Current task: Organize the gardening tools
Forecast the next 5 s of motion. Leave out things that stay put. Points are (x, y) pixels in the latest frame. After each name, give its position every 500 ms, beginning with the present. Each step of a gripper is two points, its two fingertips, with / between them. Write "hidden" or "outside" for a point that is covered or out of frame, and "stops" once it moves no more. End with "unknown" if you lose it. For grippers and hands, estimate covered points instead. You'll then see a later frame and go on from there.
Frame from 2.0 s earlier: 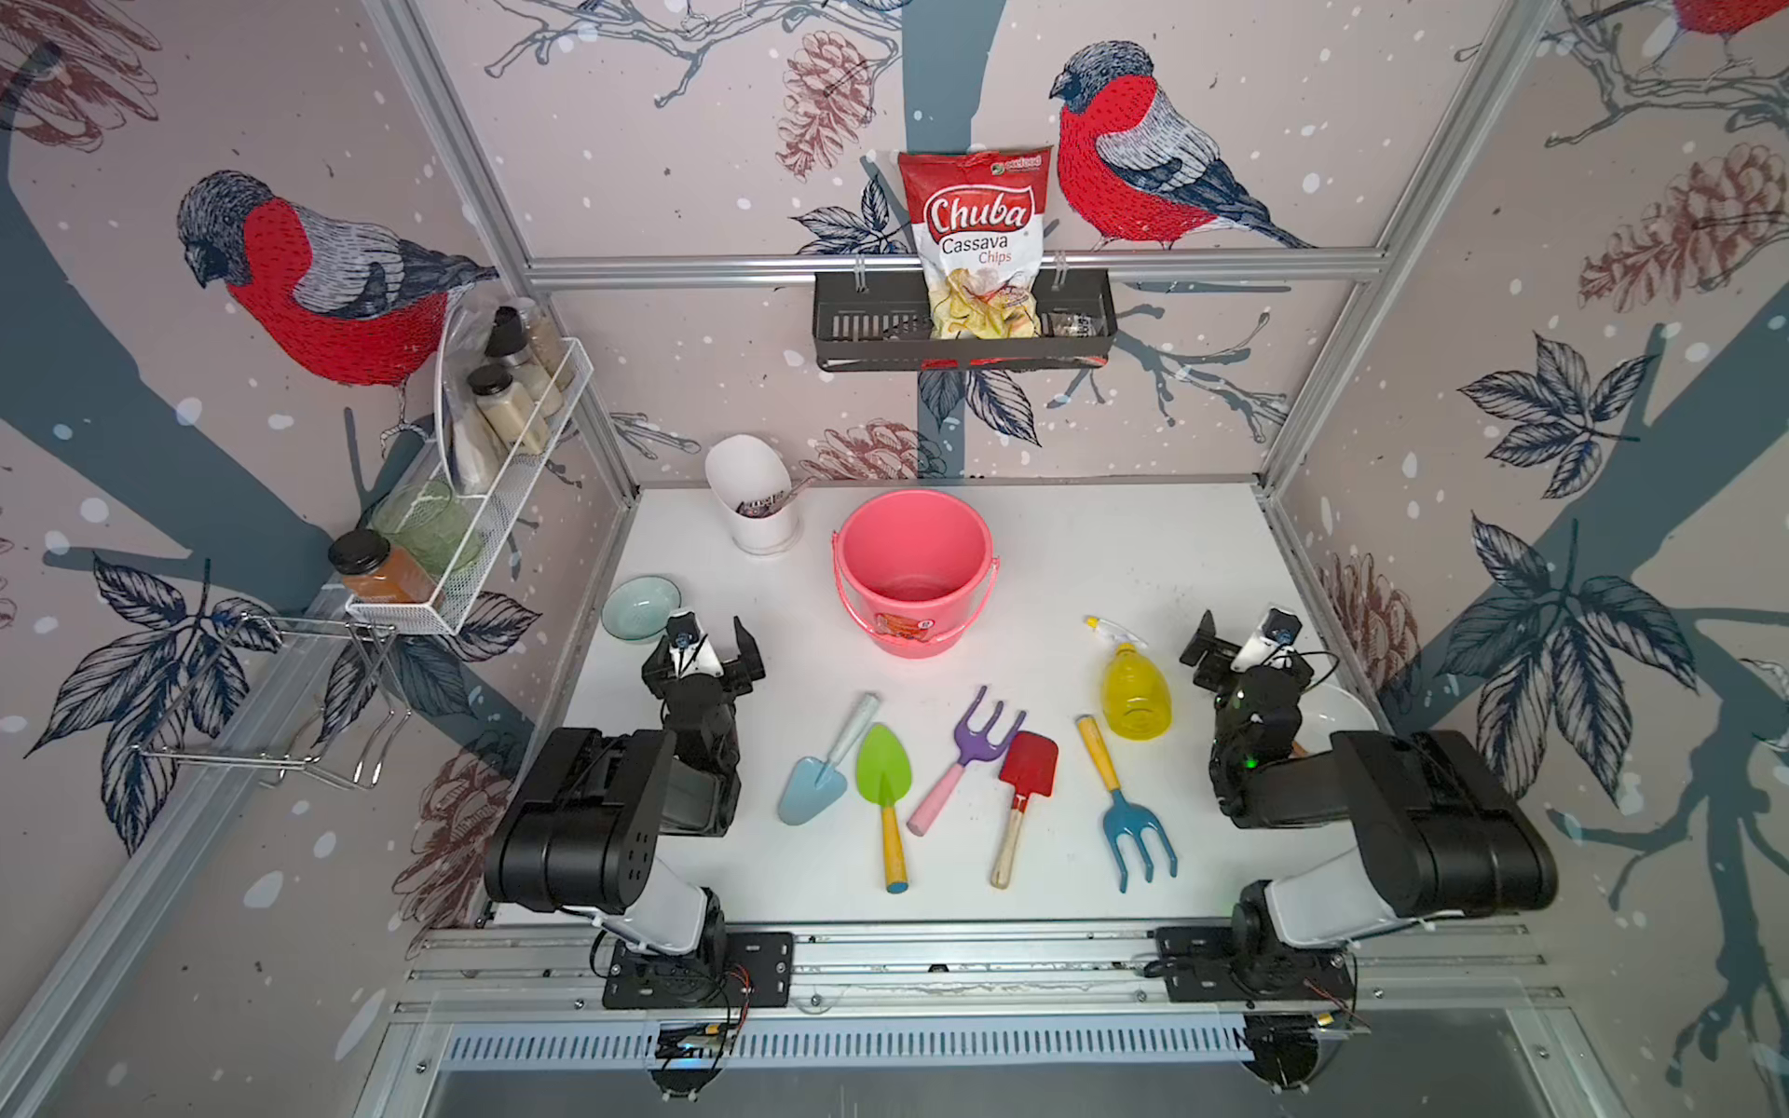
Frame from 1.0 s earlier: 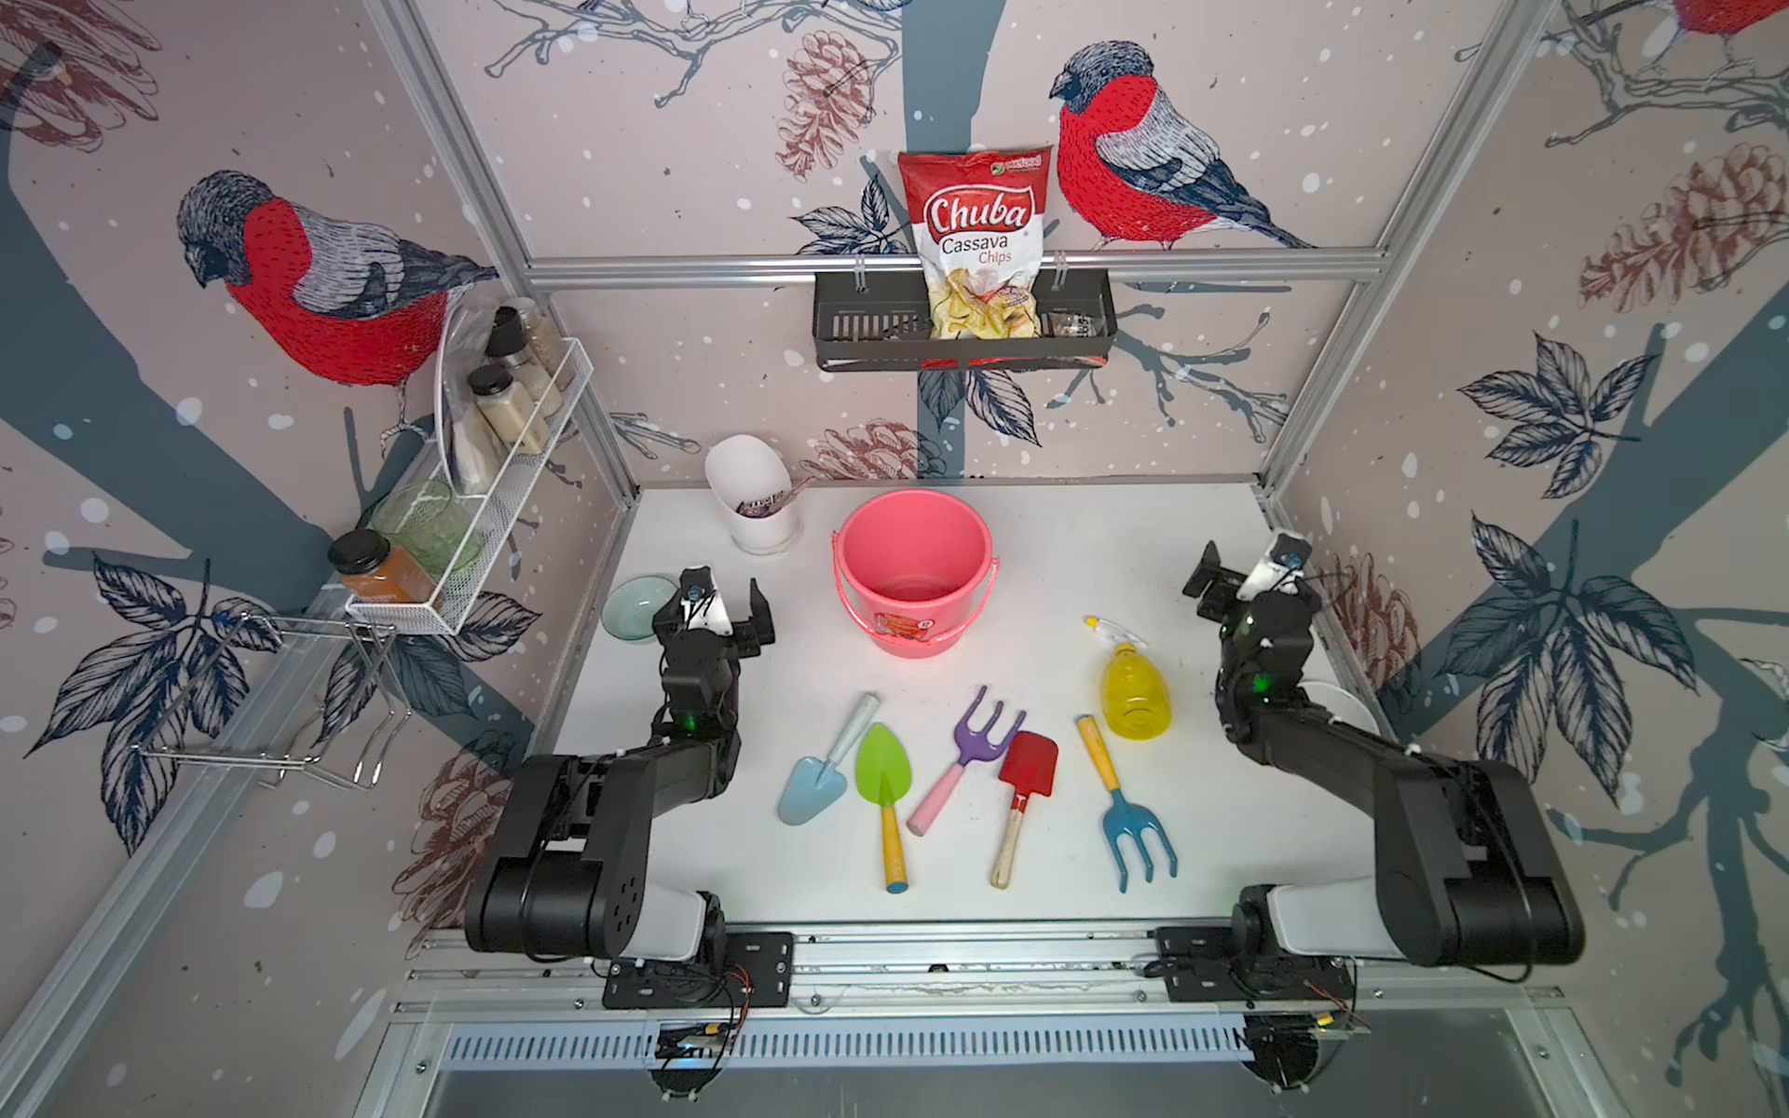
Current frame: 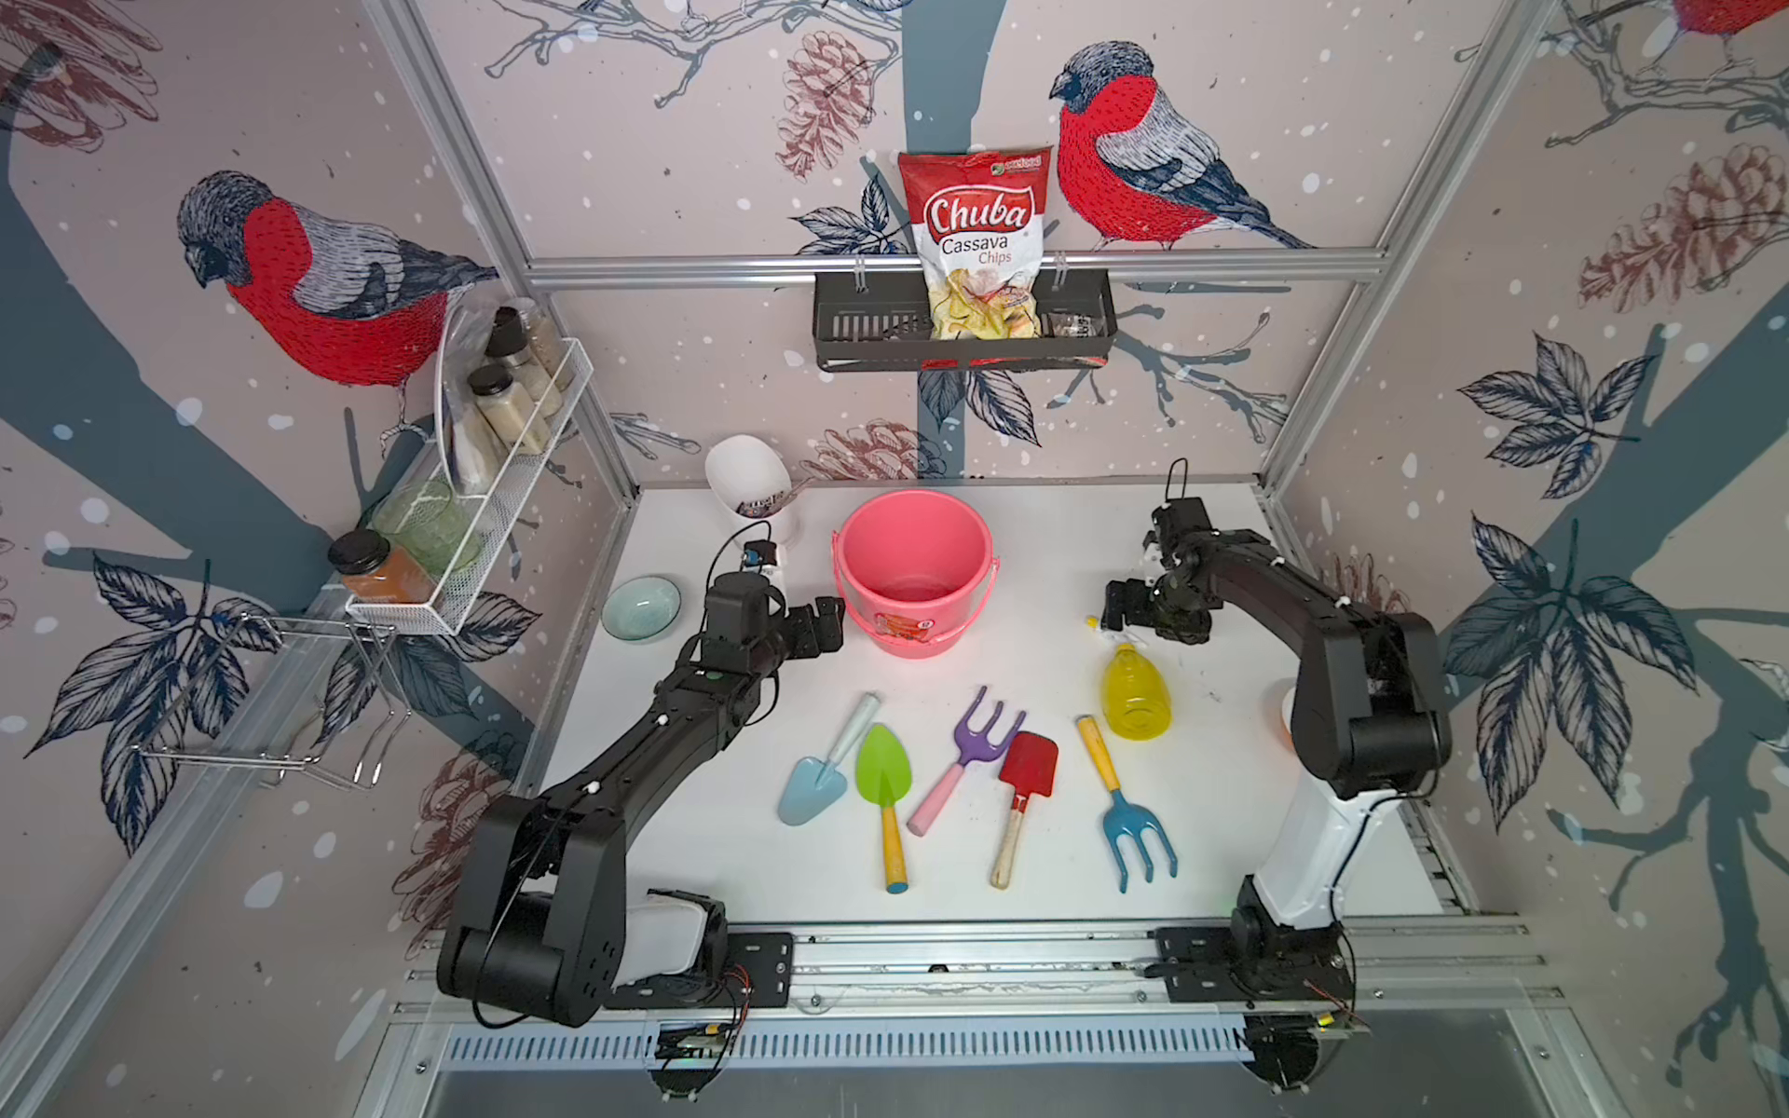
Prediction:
yellow spray bottle: (1129, 682) (1129, 682) (1133, 684) (1134, 675) (1131, 629) (1117, 597) (1123, 563) (1124, 539) (1120, 526) stops
robot's right gripper: (1103, 625)/(1163, 635) (1100, 641)/(1144, 647) (1105, 654)/(1133, 657) (1111, 649)/(1130, 652) (1127, 580)/(1148, 584) (1132, 544)/(1152, 551) (1141, 518)/(1160, 526) (1136, 492)/(1153, 500) (1121, 474)/(1138, 481) (1116, 473)/(1133, 479) (1106, 480)/(1133, 489)

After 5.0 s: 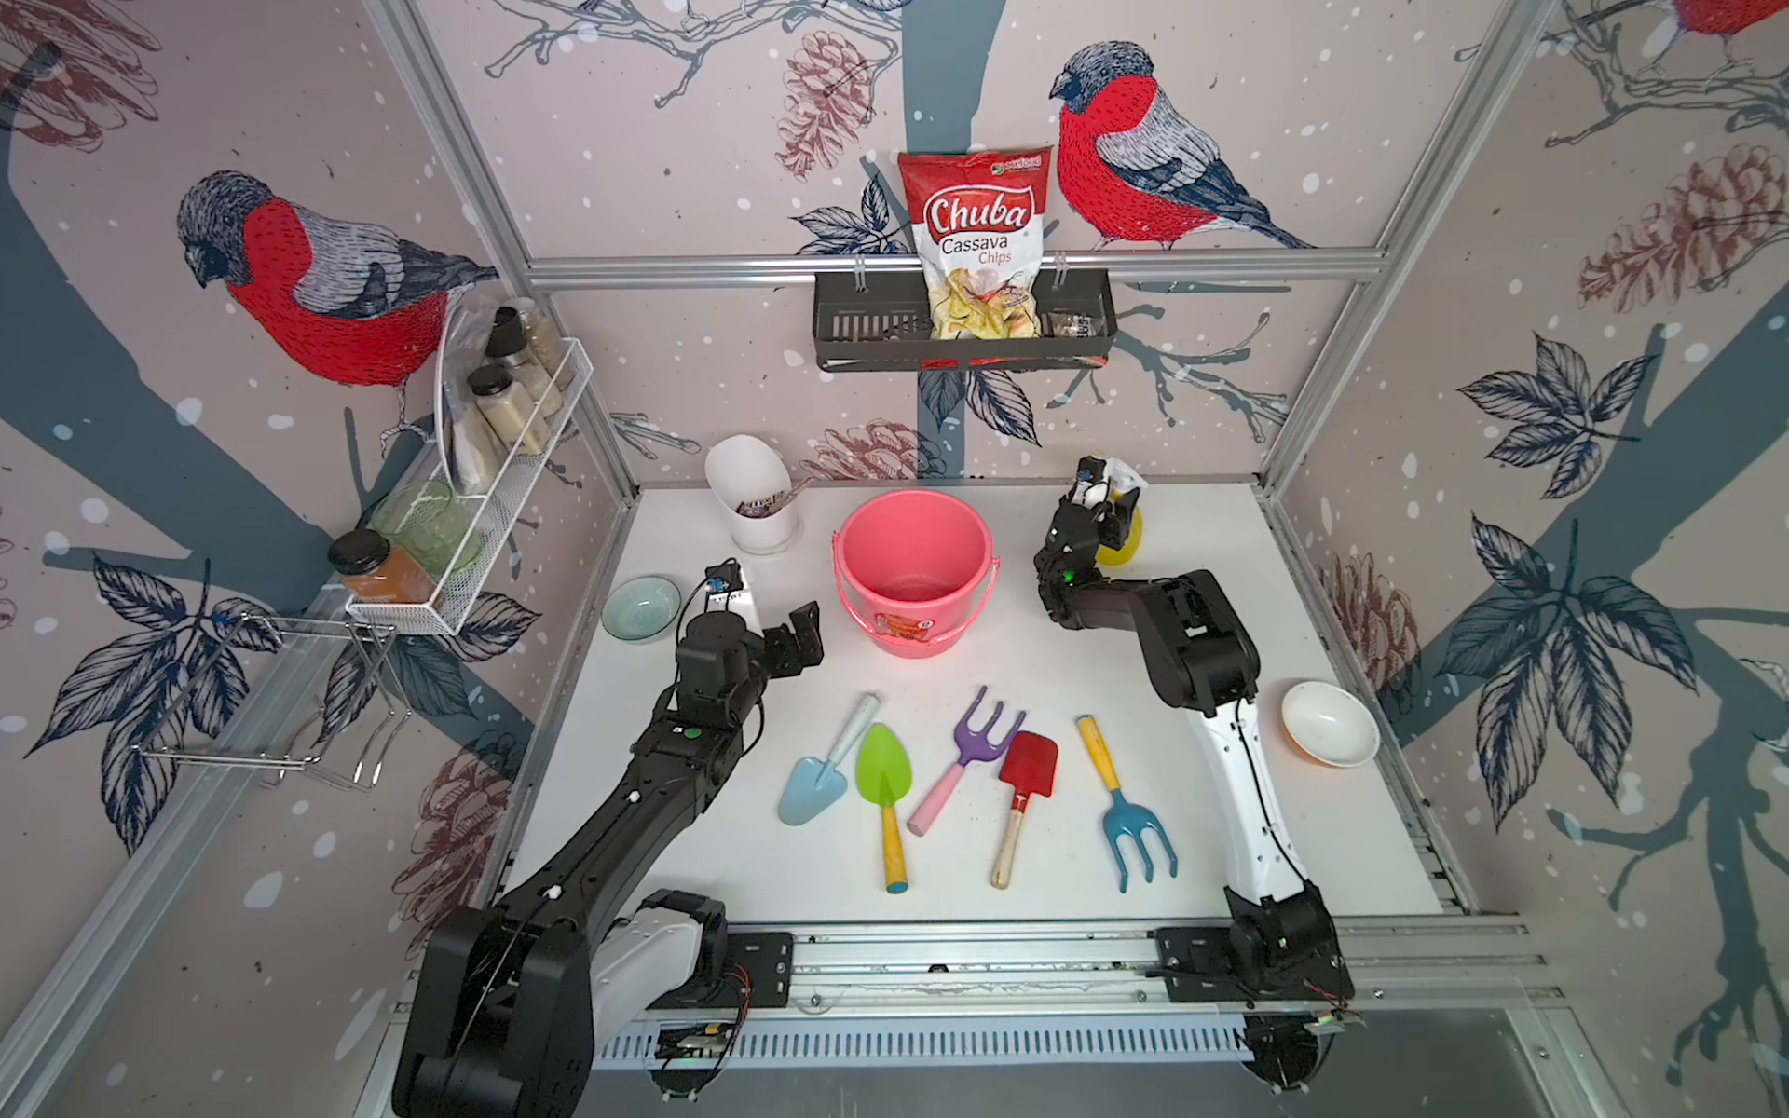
light blue trowel: (825, 763) (825, 763) (825, 763) (825, 763) (825, 763) (825, 764) (832, 751) (848, 698) (864, 644) (869, 619) (877, 611)
robot's left gripper: (751, 615)/(814, 606) (752, 612)/(815, 603) (752, 620)/(815, 611) (799, 661)/(859, 662) (829, 699)/(878, 704) (840, 712)/(876, 717) (852, 716)/(866, 719) (830, 672)/(846, 672) (822, 583)/(833, 572) (802, 577)/(806, 564) (809, 580)/(811, 566)
robot's right gripper: (1106, 481)/(1134, 490) (1098, 489)/(1153, 504) (1102, 479)/(1162, 500) (1085, 529)/(1154, 549) (1040, 619)/(1110, 633) (1044, 627)/(1113, 643) (1053, 630)/(1122, 648) (1005, 648)/(1071, 652) (928, 682)/(981, 651) (901, 675)/(939, 644) (904, 647)/(913, 641)

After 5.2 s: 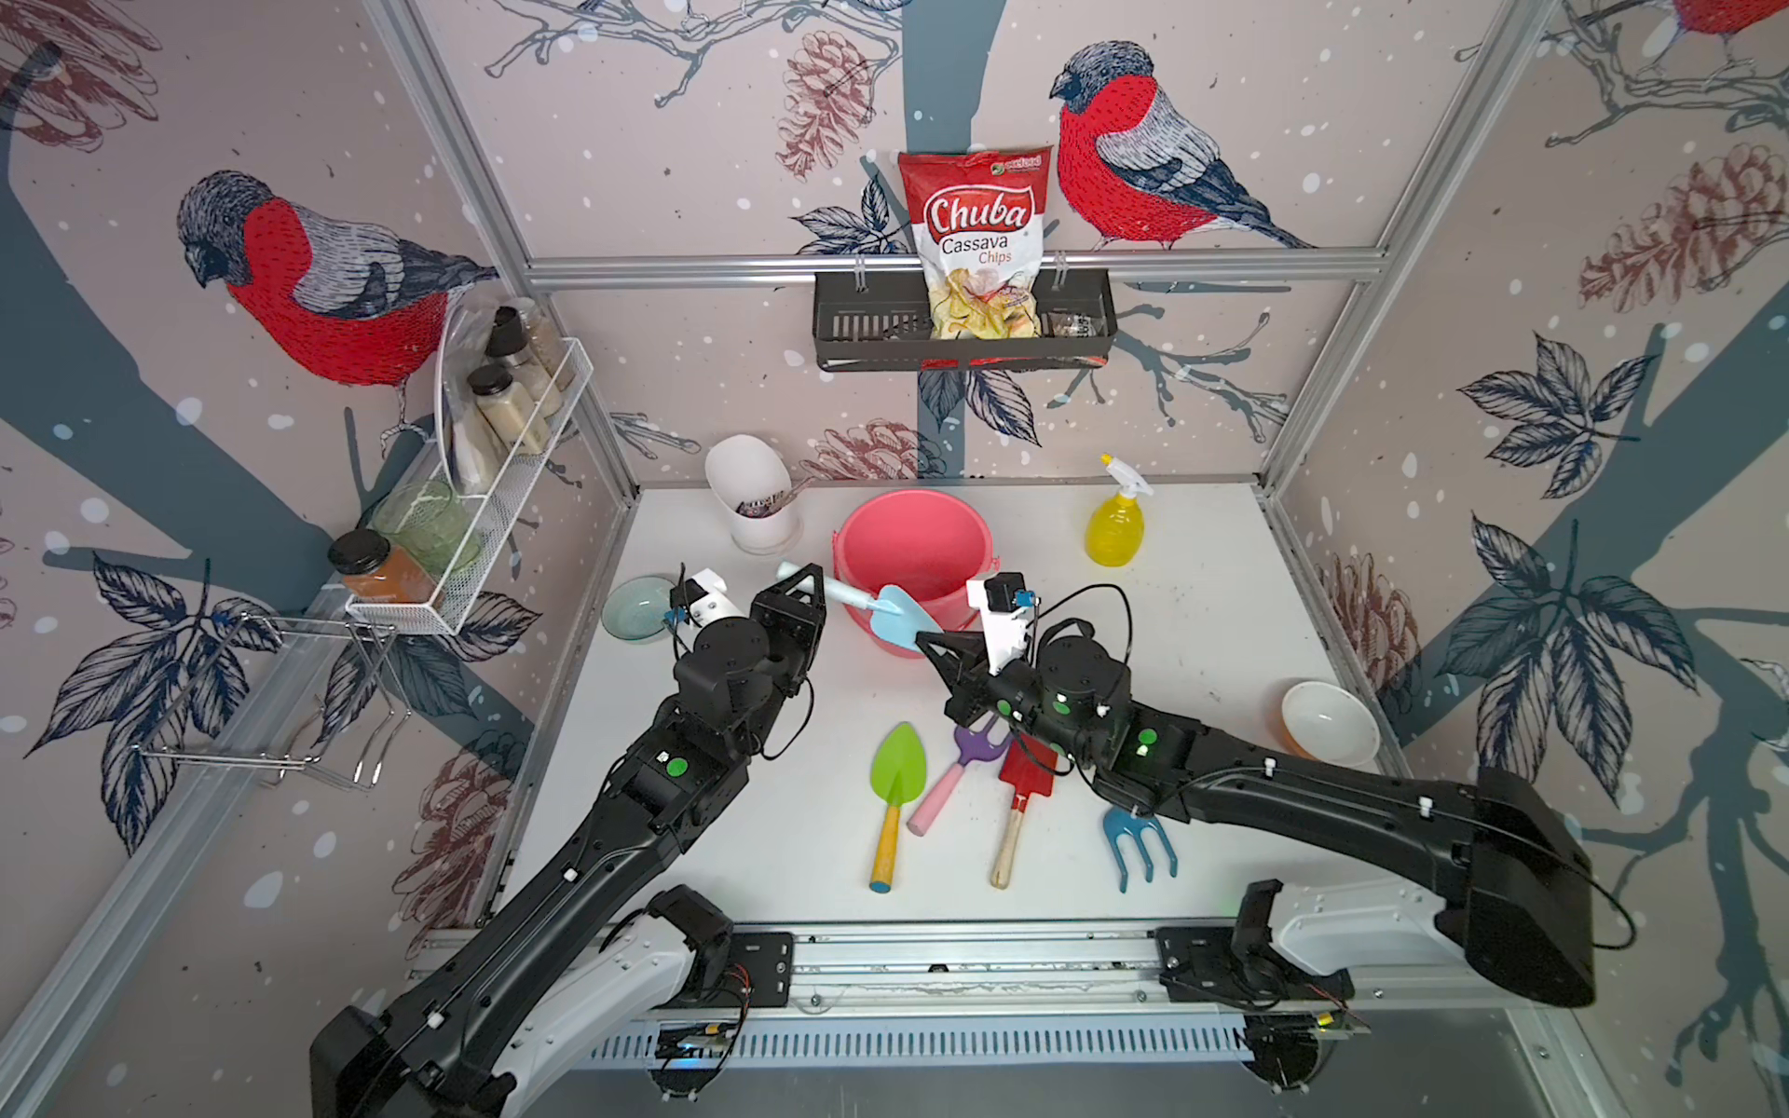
light blue trowel: (881, 609) (905, 592) (930, 575) (945, 590) (948, 617) (949, 619) (920, 583) (875, 520) (903, 506) (908, 511) (936, 579)
robot's left gripper: (813, 582)/(816, 569) (810, 535)/(849, 513) (849, 555)/(903, 598) (865, 581)/(903, 633) (897, 591)/(924, 638) (908, 607)/(920, 629) (906, 608)/(915, 620) (869, 538)/(882, 545) (899, 524)/(911, 530) (905, 533)/(916, 538) (882, 521)/(929, 540)
robot's right gripper: (919, 637)/(921, 636) (976, 577)/(979, 576) (1013, 560)/(1017, 558) (1005, 598)/(1009, 596) (1001, 620)/(1005, 617) (1001, 625)/(1005, 622) (994, 624)/(1062, 575) (1025, 608)/(1094, 580) (1019, 612)/(1085, 591) (1018, 617)/(1084, 600) (1035, 640)/(1101, 635)

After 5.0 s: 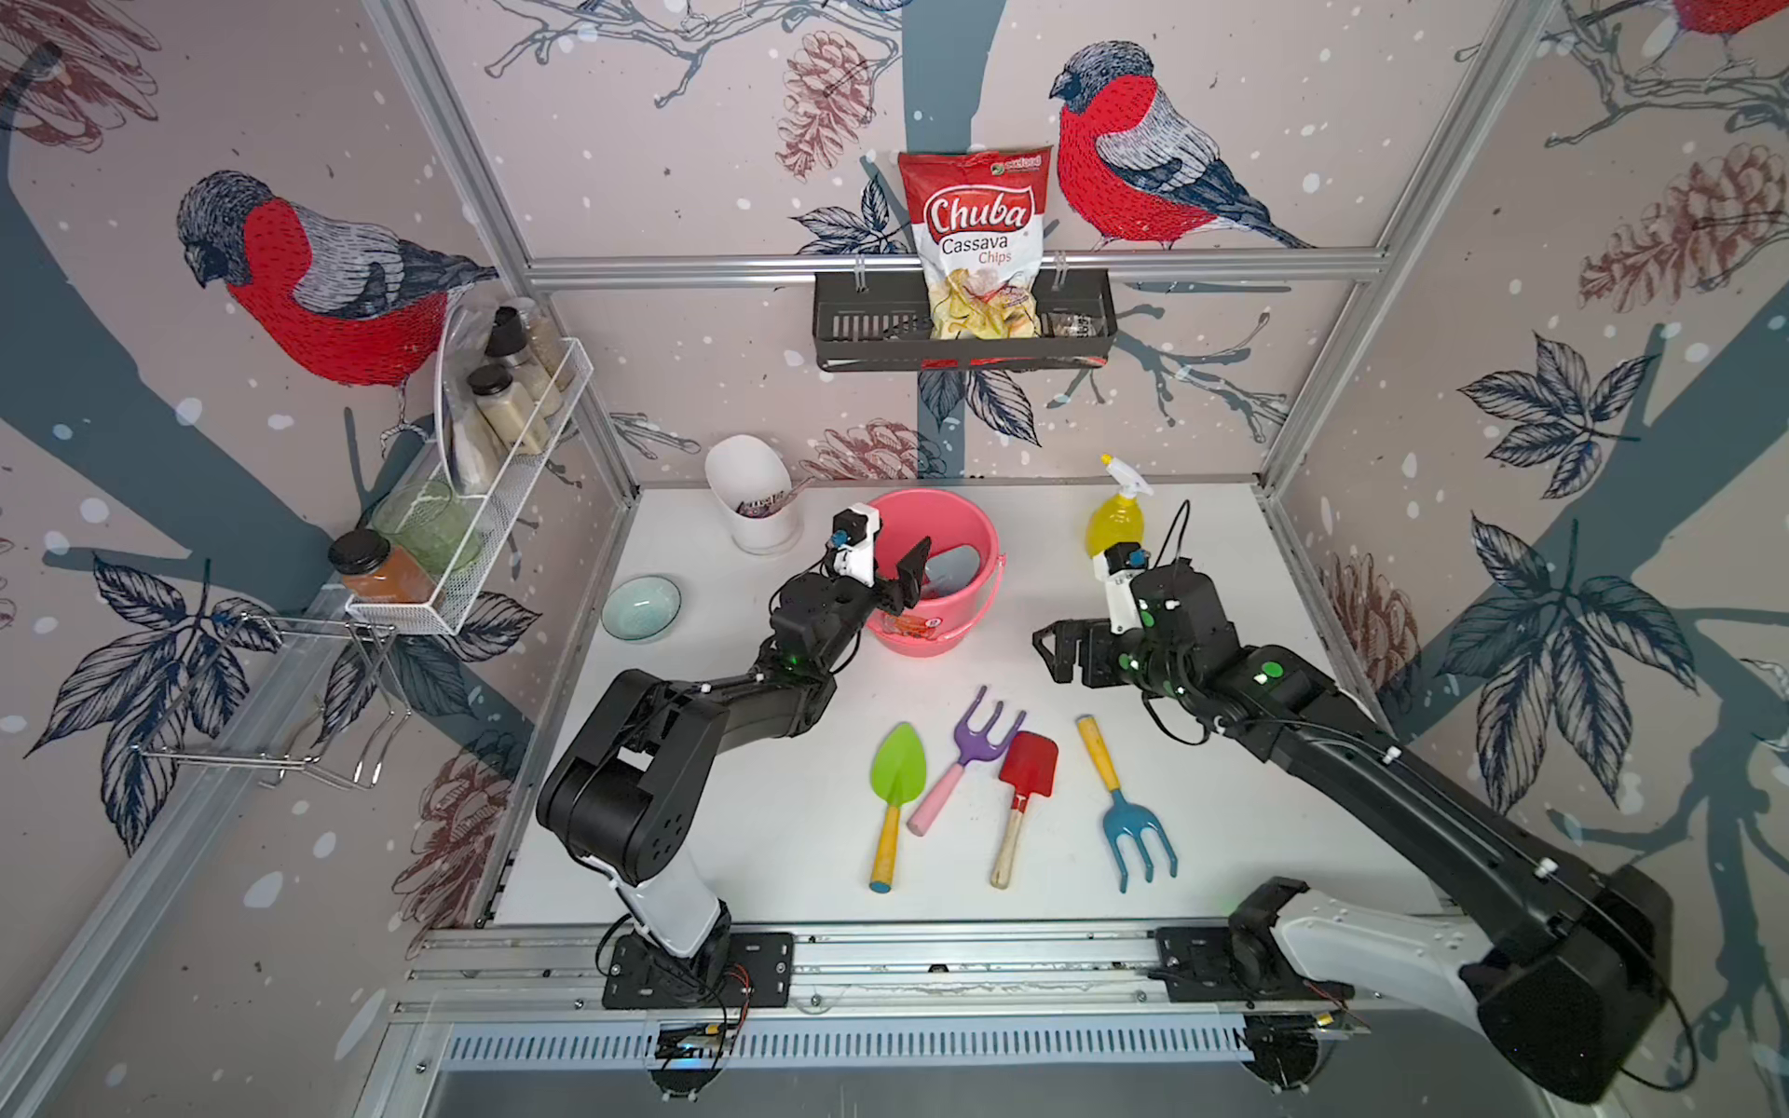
blue fork with yellow handle: (1124, 805) (1124, 805) (1124, 805) (1110, 798) (1087, 709) (1021, 641) (989, 621) (967, 612) (983, 609) (995, 620) (988, 661)
robot's left gripper: (882, 521)/(929, 540) (874, 518)/(938, 547) (853, 548)/(920, 579) (852, 566)/(918, 596) (896, 591)/(947, 632) (950, 637)/(979, 685) (962, 659)/(985, 697) (970, 669)/(971, 671) (971, 669)/(974, 674) (969, 677)/(972, 681) (957, 714)/(960, 718)
robot's right gripper: (1035, 640)/(1101, 635) (1056, 719)/(1125, 725) (1071, 740)/(1117, 745) (1096, 737)/(1102, 738) (1096, 630)/(1110, 633) (1020, 559)/(1035, 562) (979, 524)/(994, 527) (971, 536)/(987, 538) (996, 562)/(1076, 556) (1038, 681)/(1104, 622) (1055, 695)/(1084, 639)

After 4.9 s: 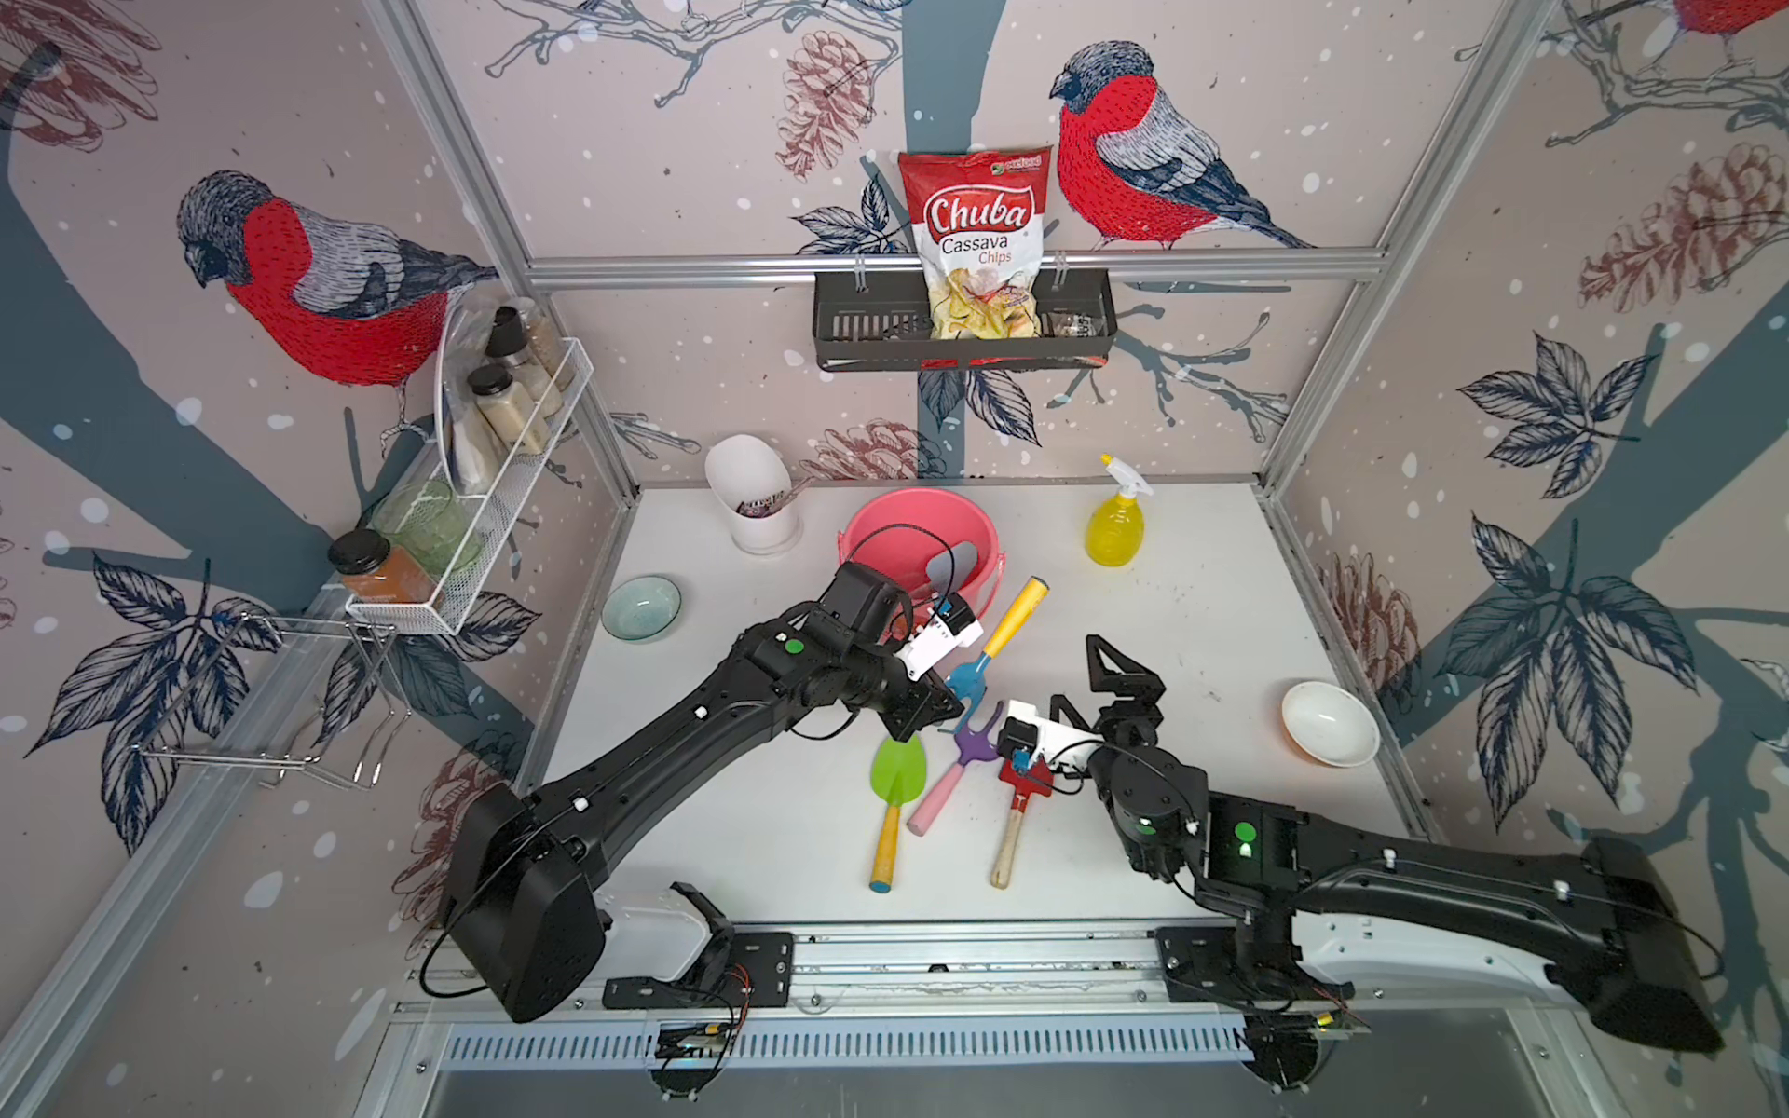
blue fork with yellow handle: (987, 654) (995, 688) (998, 710) (993, 714) (985, 714) (987, 667) (981, 565) (969, 484) (951, 491) (928, 530) (917, 558)
robot's left gripper: (958, 707)/(961, 711) (958, 736)/(961, 741) (960, 754)/(963, 759) (956, 759)/(958, 764) (946, 730)/(964, 759) (878, 638)/(931, 697) (846, 605)/(911, 649) (847, 618)/(912, 651) (848, 621)/(912, 653) (847, 621)/(911, 653) (849, 652)/(910, 673)
robot's right gripper: (1058, 695)/(1092, 638) (1022, 702)/(1038, 646) (1021, 693)/(1031, 646) (1016, 683)/(1019, 664) (1012, 690)/(1012, 680) (1022, 662)/(1027, 650) (996, 550)/(1009, 541) (960, 517)/(974, 512) (940, 528)/(953, 524) (913, 540)/(956, 528) (925, 518)/(994, 505)

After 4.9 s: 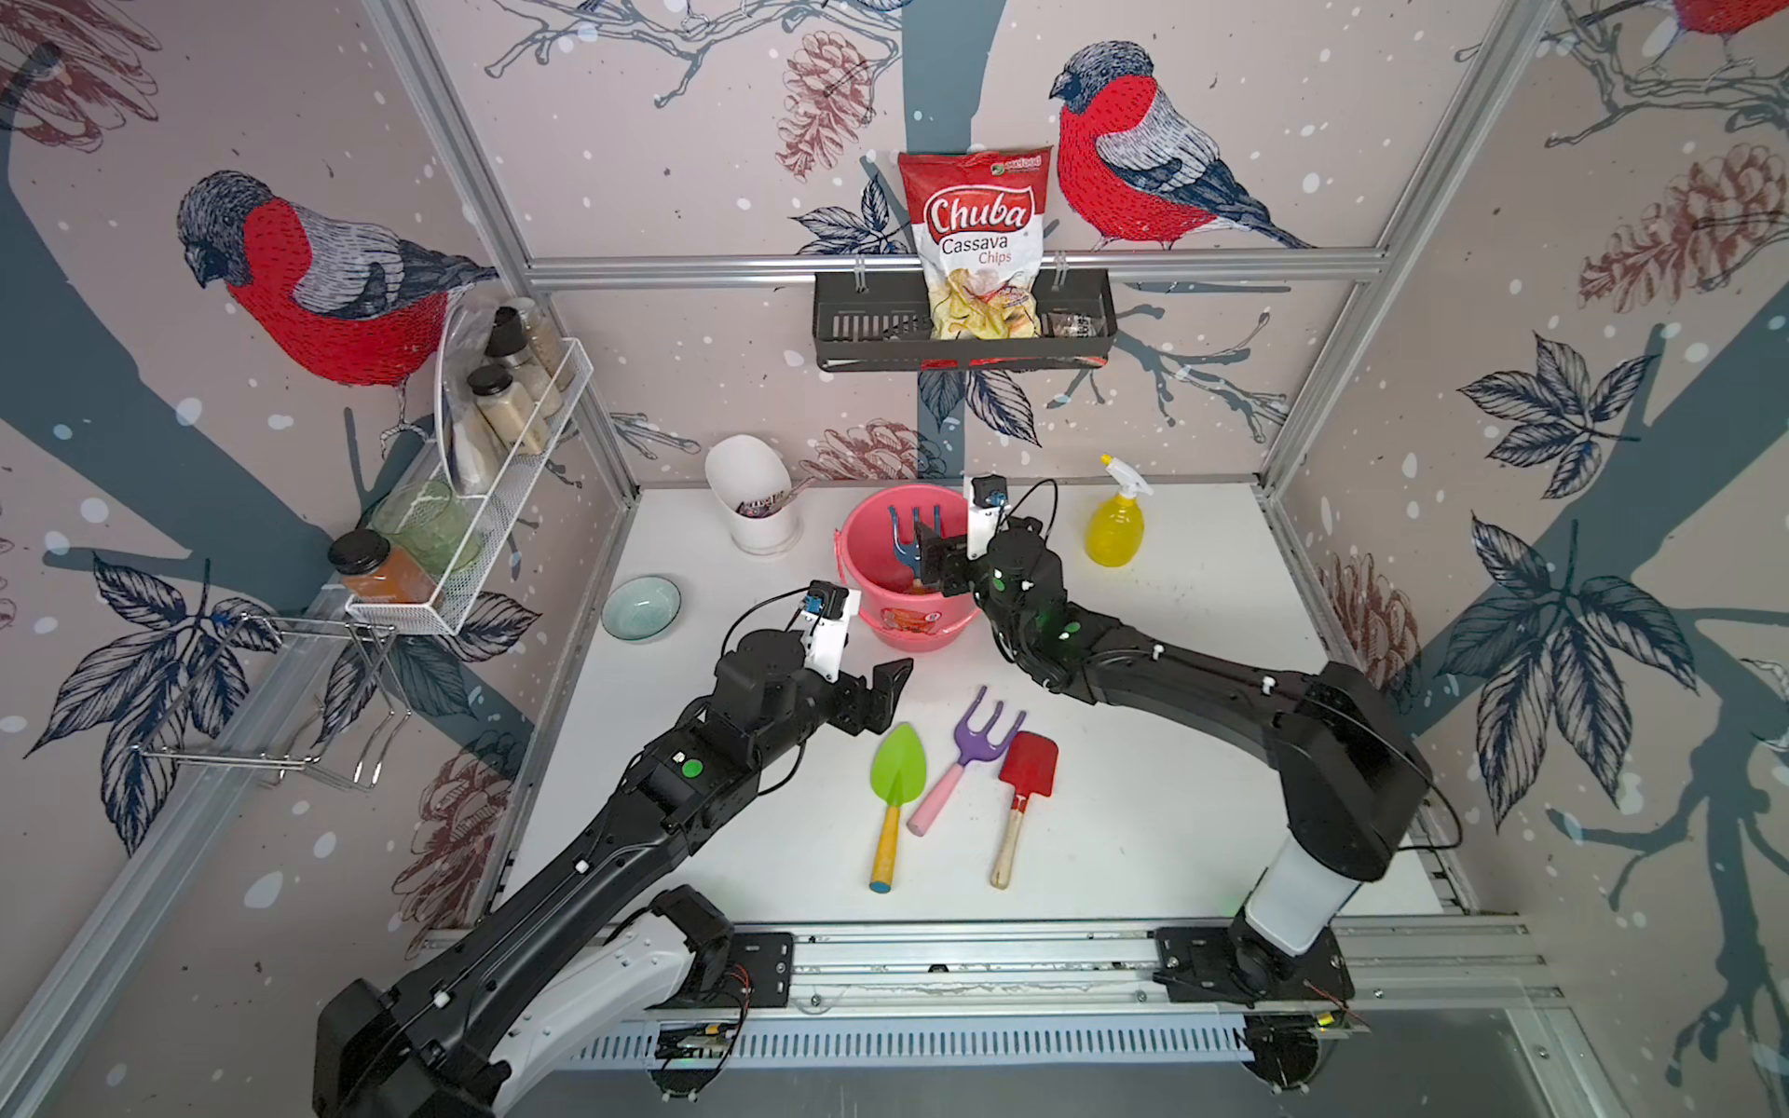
green trowel with yellow handle: (894, 799) (894, 799) (894, 799) (894, 799) (894, 799) (896, 707) (891, 551) (901, 497) (914, 500) (924, 526) (920, 542)
robot's left gripper: (848, 637)/(911, 663) (871, 740)/(929, 755) (872, 809)/(911, 816) (874, 830)/(901, 836) (890, 835)/(898, 837) (886, 749)/(901, 752) (881, 568)/(897, 571) (893, 515)/(908, 519) (910, 528)/(924, 532) (887, 525)/(942, 542) (914, 547)/(982, 580)
robot's right gripper: (918, 525)/(981, 512) (966, 563)/(1037, 551) (994, 601)/(1057, 597) (1020, 595)/(1081, 597) (1038, 597)/(1096, 602) (1039, 602)/(1096, 607) (1038, 604)/(1094, 610) (1040, 606)/(1095, 613) (1041, 605)/(1095, 612) (1036, 609)/(1091, 616) (1019, 643)/(1074, 650)

